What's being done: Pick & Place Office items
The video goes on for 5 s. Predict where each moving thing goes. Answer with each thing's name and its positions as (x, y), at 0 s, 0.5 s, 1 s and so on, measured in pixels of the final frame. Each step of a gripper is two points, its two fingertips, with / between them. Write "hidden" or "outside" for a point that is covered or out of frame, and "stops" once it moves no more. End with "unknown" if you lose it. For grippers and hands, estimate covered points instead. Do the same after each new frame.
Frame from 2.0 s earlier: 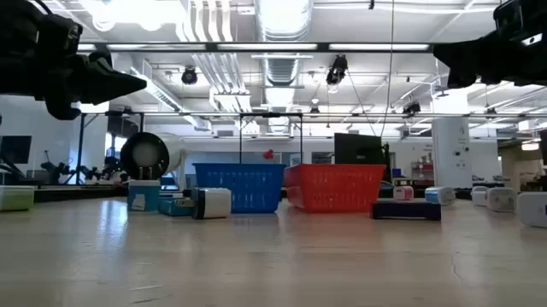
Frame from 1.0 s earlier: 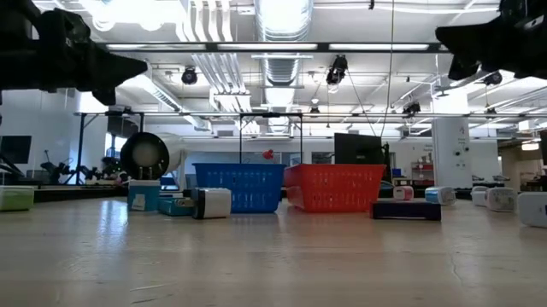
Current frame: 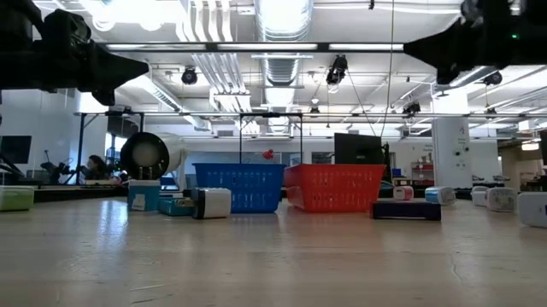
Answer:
robot's left gripper: (147, 67)/(147, 66) (147, 67)/(147, 67) (148, 75)/(148, 74) (148, 76)/(148, 76) (149, 80)/(149, 80) (149, 83)/(149, 83) (149, 89)/(149, 88) (150, 84)/(149, 83) stops
robot's right gripper: (400, 49)/(400, 49) (368, 58)/(368, 58) (370, 65)/(370, 65) (409, 81)/(409, 81) (419, 102)/(420, 102) (411, 131)/(420, 130) (420, 157)/(435, 154) (424, 186)/(442, 184) (430, 189)/(447, 187) (429, 194)/(444, 193) (436, 199)/(446, 198)

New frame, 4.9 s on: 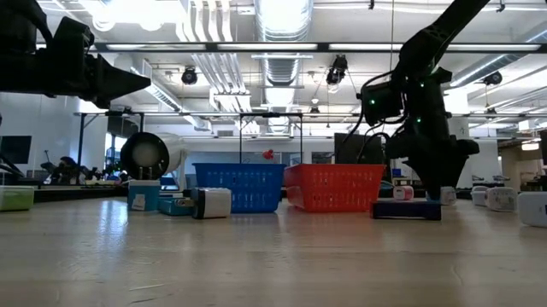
light blue and white charger: (440, 195) (421, 185) (371, 124) (384, 43) (403, 55) (403, 57) (392, 71) (360, 101) (342, 139) (332, 182) (325, 196)
robot's right gripper: (437, 199)/(449, 197) (414, 194)/(420, 194) (348, 103)/(351, 108) (387, 35)/(384, 42) (400, 55)/(398, 60) (402, 58)/(398, 62) (395, 63)/(391, 67) (360, 90)/(358, 94) (322, 146)/(323, 146) (319, 184)/(318, 181) (321, 194)/(319, 191)

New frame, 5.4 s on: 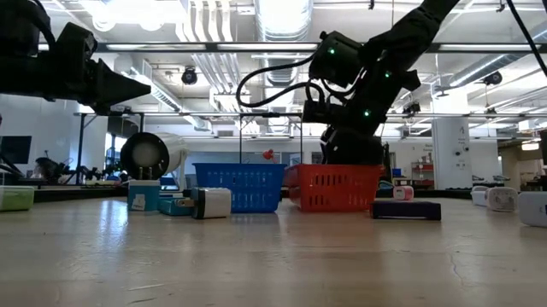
robot's left gripper: (150, 89)/(150, 88) (150, 89)/(150, 89) (150, 90)/(150, 90) (150, 90)/(150, 90) (150, 90)/(150, 90) (150, 90)/(150, 90) (150, 90)/(150, 90) (150, 89)/(150, 89) (150, 84)/(150, 84) (150, 85)/(150, 84) (149, 58)/(149, 57)
robot's right gripper: (318, 192)/(316, 187) (310, 152)/(310, 150) (324, 77)/(323, 79) (380, 30)/(380, 30) (418, 10)/(418, 10) (423, 36)/(423, 36) (425, 59)/(425, 59) (421, 67)/(421, 67) stops

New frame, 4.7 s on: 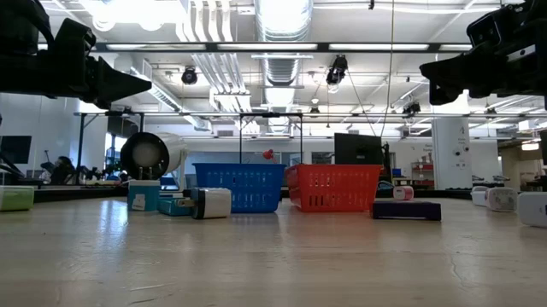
dark blue power bank: (159, 199) (159, 199) (159, 199) (159, 199) (159, 199) (159, 199) (159, 199) (159, 199) (159, 199) (159, 185) (160, 171)
robot's left gripper: (150, 85)/(150, 84) (151, 58)/(151, 58) (170, 92)/(170, 92) (168, 127)/(166, 128) (156, 141)/(152, 145) (159, 140)/(155, 143) (146, 169)/(123, 176) (158, 187)/(130, 193) (159, 203)/(131, 207) (149, 208)/(137, 210) (162, 173)/(151, 175)

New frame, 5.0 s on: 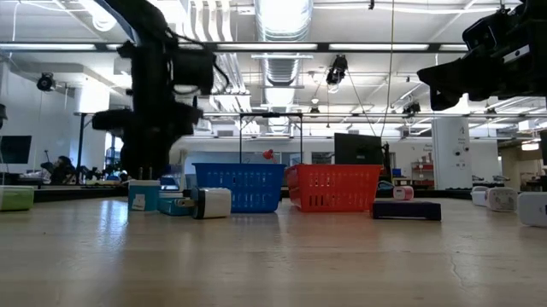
dark blue power bank: (160, 171) (202, 75) (184, 38) (165, 49) (157, 57) (155, 62) (153, 67) (174, 55) (218, 80) (242, 129) (243, 172)
robot's left gripper: (162, 173)/(151, 175) (205, 81)/(202, 80) (186, 48)/(184, 42) (167, 59)/(164, 52) (163, 71)/(157, 65) (161, 78)/(155, 72) (161, 79)/(155, 73) (177, 68)/(174, 60) (224, 94)/(223, 90) (242, 154)/(241, 153) (242, 186)/(241, 187)

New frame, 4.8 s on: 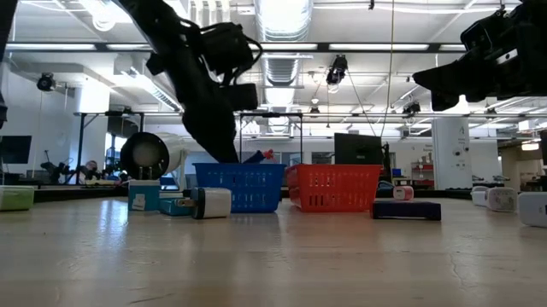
dark blue power bank: (245, 165) (239, 183) (234, 198) stops
robot's left gripper: (242, 177)/(242, 178) (239, 201)/(237, 203) (240, 201)/(237, 205) (257, 171)/(256, 171) (249, 35)/(247, 30) (172, 29)/(172, 29) (161, 65)/(161, 65) (156, 81)/(156, 81) stops
robot's right gripper: (414, 78)/(414, 78) (413, 79)/(413, 79) (413, 79)/(413, 79) (413, 79)/(413, 79) (413, 80)/(413, 80) (413, 78)/(413, 78) (411, 80)/(411, 80) (411, 81)/(411, 81) (411, 80)/(411, 80) (411, 80)/(411, 80) (408, 67)/(408, 67)

